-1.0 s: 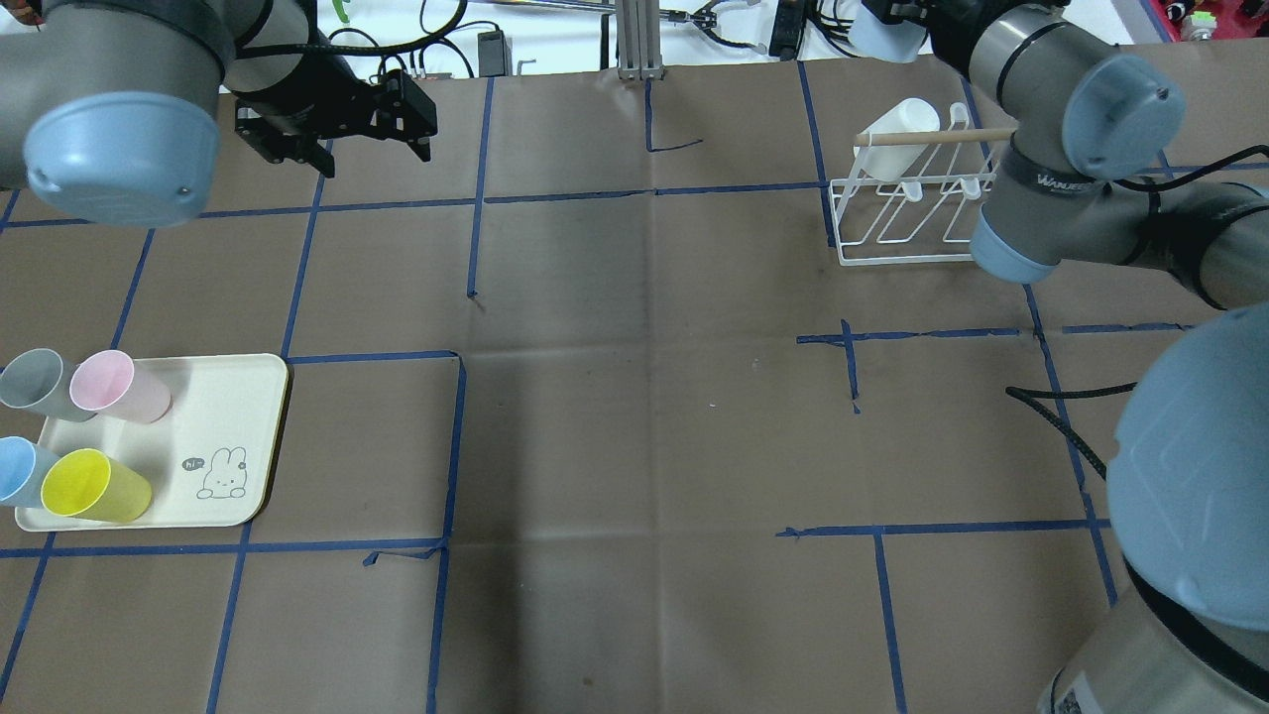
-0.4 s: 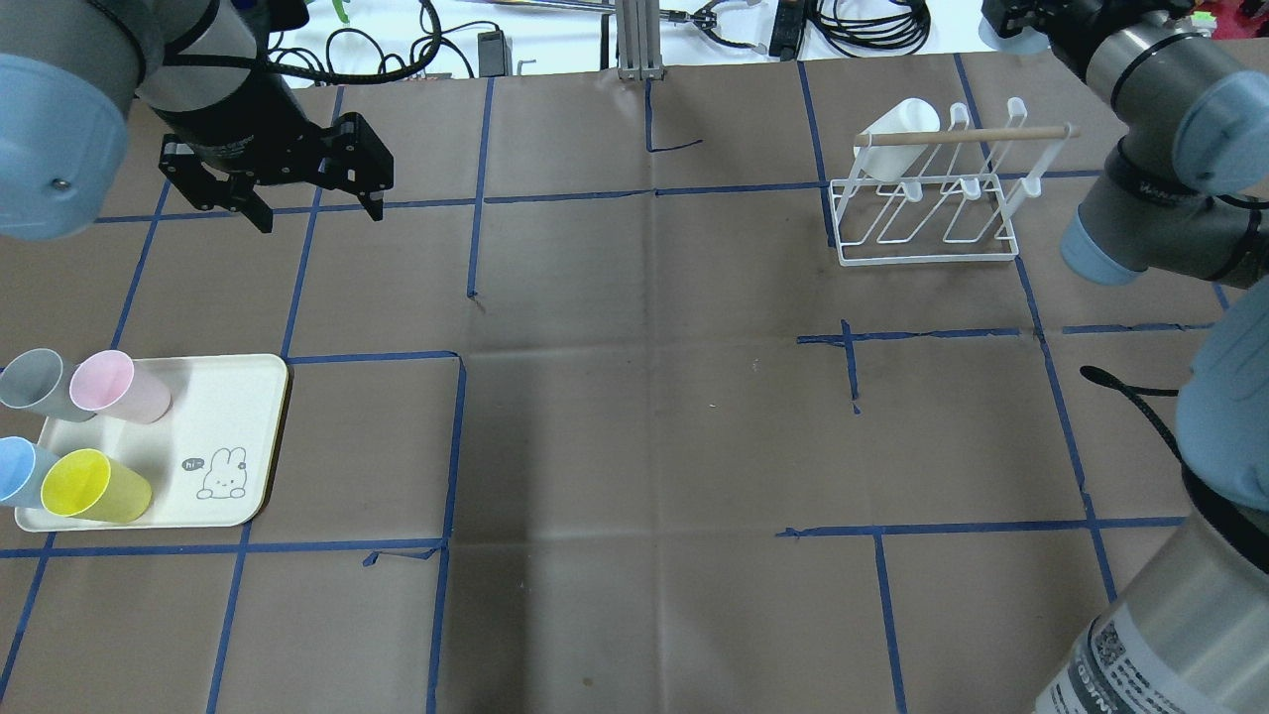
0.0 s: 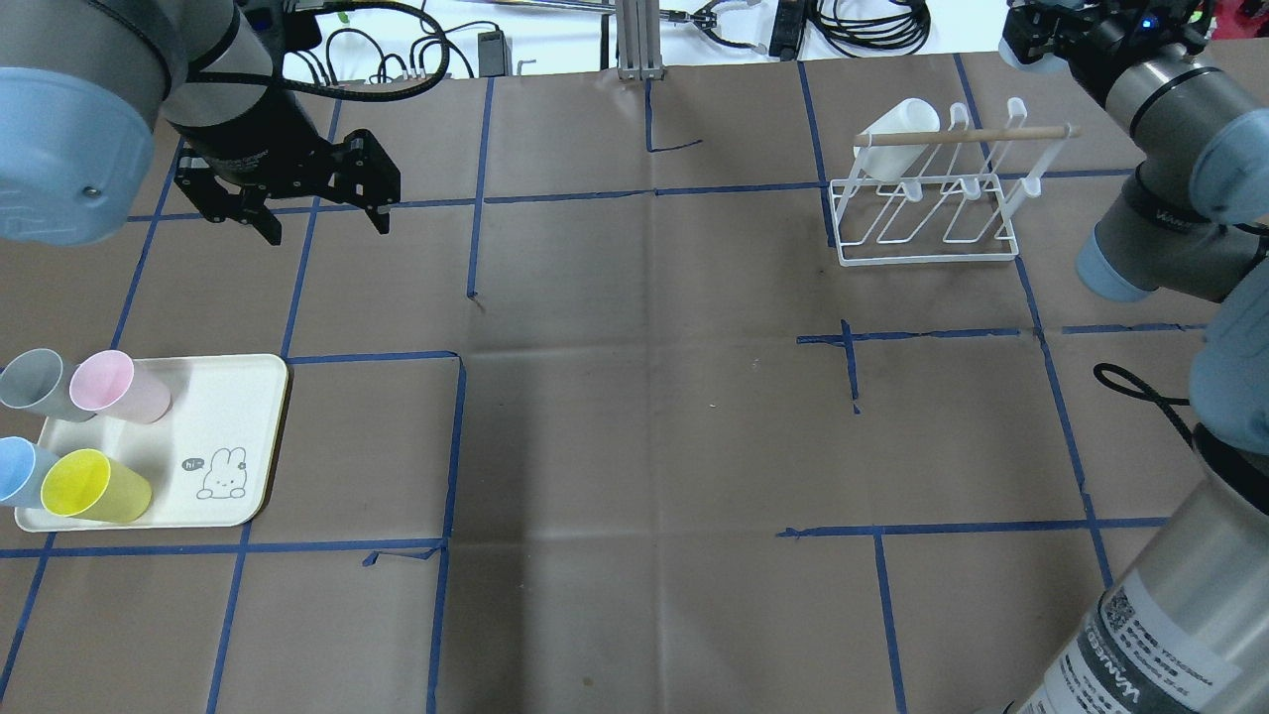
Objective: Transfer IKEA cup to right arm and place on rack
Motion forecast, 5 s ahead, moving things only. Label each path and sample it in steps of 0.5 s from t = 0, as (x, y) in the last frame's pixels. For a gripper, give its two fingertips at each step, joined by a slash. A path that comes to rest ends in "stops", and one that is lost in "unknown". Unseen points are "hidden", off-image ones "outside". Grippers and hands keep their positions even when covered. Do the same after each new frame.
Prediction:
light blue cup: (1031, 32) (1030, 43) (1029, 58) (1027, 73) (1022, 92) (1008, 126) (1005, 133) (1005, 133) hidden hidden hidden
robot's right gripper: outside (1007, 12)/outside (1003, 32)/(1056, 21) (1001, 53)/(1052, 44) (1003, 60)/(1054, 51) (1000, 65)/(1071, 54) (1006, 49)/(1078, 40) (1009, 46)/(1077, 51) (955, 79)/(1020, 96) (843, 169)/(911, 186) (815, 226)/(901, 235)

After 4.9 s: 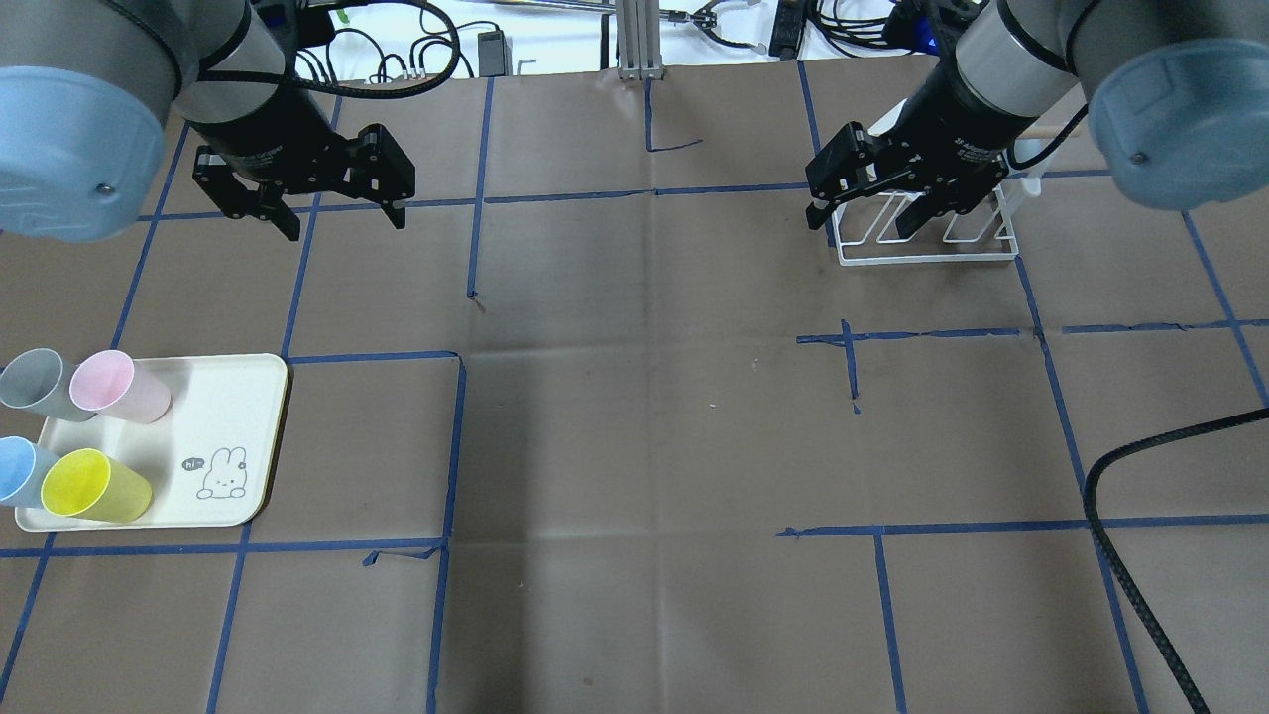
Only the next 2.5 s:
robot's right gripper: (813, 223)/(895, 233) (852, 232)/(954, 241) (873, 261)/(982, 267) stops

